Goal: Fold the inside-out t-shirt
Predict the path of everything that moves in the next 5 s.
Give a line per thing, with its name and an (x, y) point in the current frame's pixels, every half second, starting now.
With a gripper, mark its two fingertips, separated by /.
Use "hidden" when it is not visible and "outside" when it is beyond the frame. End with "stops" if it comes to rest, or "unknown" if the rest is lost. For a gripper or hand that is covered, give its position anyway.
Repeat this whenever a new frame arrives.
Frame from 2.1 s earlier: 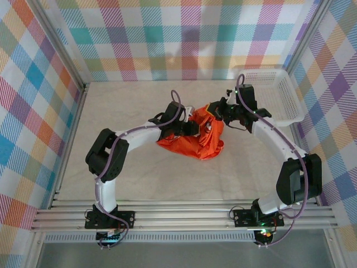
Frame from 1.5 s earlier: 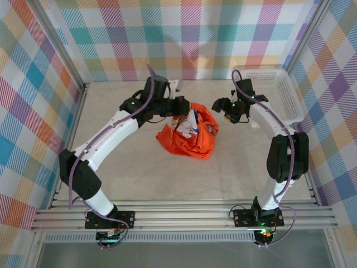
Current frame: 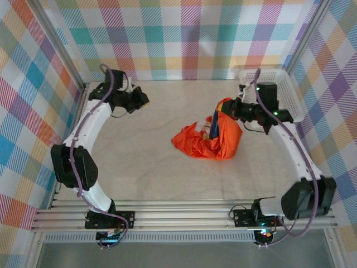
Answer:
orange t-shirt: (213, 135) (218, 140) (218, 140) (213, 141) (202, 139) (192, 138) (183, 137) (182, 137) (182, 137) (184, 135) (191, 130)
robot's left gripper: (149, 102)/(149, 102) (196, 133)/(203, 132) (207, 141)/(216, 141) (198, 121)/(198, 121) (193, 124)/(193, 124) (193, 125)/(193, 125) (167, 112)/(167, 112) (170, 128)/(170, 128) (172, 130)/(172, 130) (169, 133)/(169, 132) (175, 110)/(175, 109)
robot's right gripper: (220, 108)/(220, 108) (221, 117)/(221, 117) (222, 115)/(222, 115) (232, 122)/(232, 122) (218, 130)/(227, 134) (199, 137)/(209, 142) (216, 126)/(216, 126) (217, 157)/(226, 162) (189, 123)/(198, 127) (186, 126)/(186, 126) (218, 99)/(219, 99)

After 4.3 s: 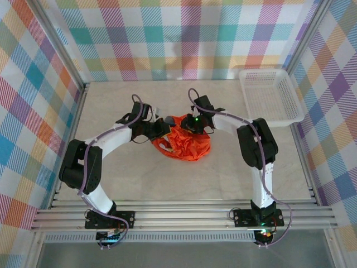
orange t-shirt: (182, 137) (186, 131) (196, 132) (203, 140) (203, 138) (203, 137) (203, 138) (203, 138) (204, 135) (200, 128) (184, 119)
robot's left gripper: (171, 132)/(171, 132) (171, 119)/(171, 119) (158, 115)/(166, 111) (150, 141)/(158, 137) (155, 134)/(155, 134) (149, 119)/(158, 116) (158, 140)/(162, 141) (154, 141)/(158, 142) (156, 138)/(156, 138) (109, 91)/(109, 91) (102, 84)/(102, 84)
robot's right gripper: (182, 127)/(185, 129) (208, 100)/(208, 100) (238, 106)/(238, 106) (241, 118)/(241, 118) (239, 117)/(239, 117) (240, 109)/(241, 109) (241, 109)/(241, 109) (240, 109)/(240, 109) (239, 109)/(239, 109) (256, 91)/(256, 91) (254, 91)/(254, 91)

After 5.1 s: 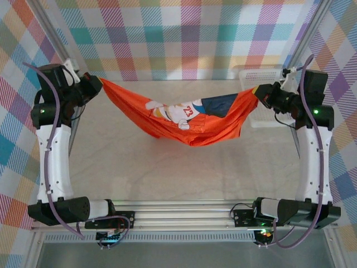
orange t-shirt: (181, 117) (172, 135) (174, 138) (174, 138) (174, 138) (176, 140) (180, 143) stops
robot's left gripper: (100, 81)/(100, 81) (111, 101)/(111, 101) (139, 116)/(148, 114) (183, 145)/(193, 150) (195, 140)/(195, 140) (192, 132)/(197, 135) (196, 147)/(202, 151) (195, 155)/(202, 161) (197, 157)/(197, 157) (197, 134)/(197, 134) (188, 133)/(188, 133)
robot's right gripper: (254, 91)/(254, 91) (238, 116)/(238, 116) (222, 126)/(234, 132) (222, 151)/(232, 156) (219, 153)/(228, 158) (213, 150)/(213, 150) (221, 164)/(221, 165) (221, 164)/(221, 164) (221, 164)/(221, 164) (221, 165)/(221, 165) (219, 161)/(227, 165)

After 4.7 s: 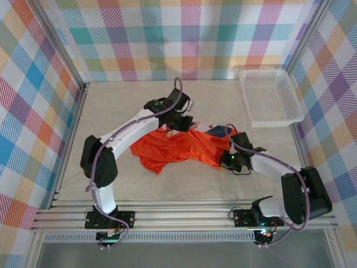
robot's left gripper: (186, 126)/(186, 126) (190, 132)/(190, 132) (190, 134)/(190, 134) (186, 132)/(187, 132) (195, 126)/(195, 126) (194, 132)/(194, 132) (194, 133)/(194, 133) (191, 128)/(191, 128) (187, 130)/(187, 130) (187, 131)/(187, 131) (183, 130)/(183, 130)
robot's right gripper: (220, 164)/(221, 164) (215, 151)/(225, 155) (195, 140)/(206, 143) (218, 127)/(218, 127) (228, 123)/(228, 123) (210, 131)/(213, 132) (207, 138)/(210, 138) (210, 127)/(210, 127) (214, 132)/(216, 133) (191, 145)/(198, 147) (203, 139)/(203, 139)

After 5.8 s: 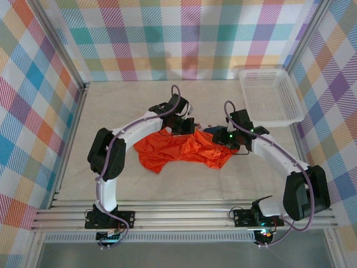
robot's left gripper: (193, 132)/(193, 132) (192, 132)/(192, 132) (195, 131)/(198, 131) (201, 139)/(204, 139) (203, 144)/(211, 144) (203, 144)/(203, 144) (202, 129)/(202, 129) (198, 128)/(201, 128) (198, 141)/(204, 140) (204, 142)/(204, 142) (198, 128)/(199, 128)
robot's right gripper: (214, 140)/(221, 142) (204, 139)/(206, 139) (215, 138)/(215, 138) (214, 138)/(214, 138) (214, 138)/(214, 138) (214, 139)/(214, 139) (217, 146)/(217, 146) (217, 146)/(217, 146) (215, 138)/(215, 138) (217, 143)/(217, 143) (220, 150)/(220, 150)

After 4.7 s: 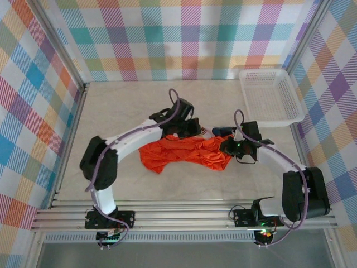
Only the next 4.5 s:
robot's left gripper: (199, 132)/(199, 132) (198, 142)/(204, 141) (204, 144)/(205, 144) (200, 131)/(200, 131) (198, 123)/(198, 123) (198, 130)/(198, 130) (198, 131)/(198, 131) (194, 128)/(194, 128) (195, 132)/(195, 132) (195, 132)/(196, 132)
robot's right gripper: (219, 148)/(220, 148) (220, 150)/(220, 150) (219, 150)/(219, 150) (219, 151)/(219, 151) (217, 145)/(221, 147) (204, 144)/(207, 144) (201, 138)/(204, 139) (209, 132)/(209, 132) (216, 138)/(216, 138) (199, 154)/(207, 156)

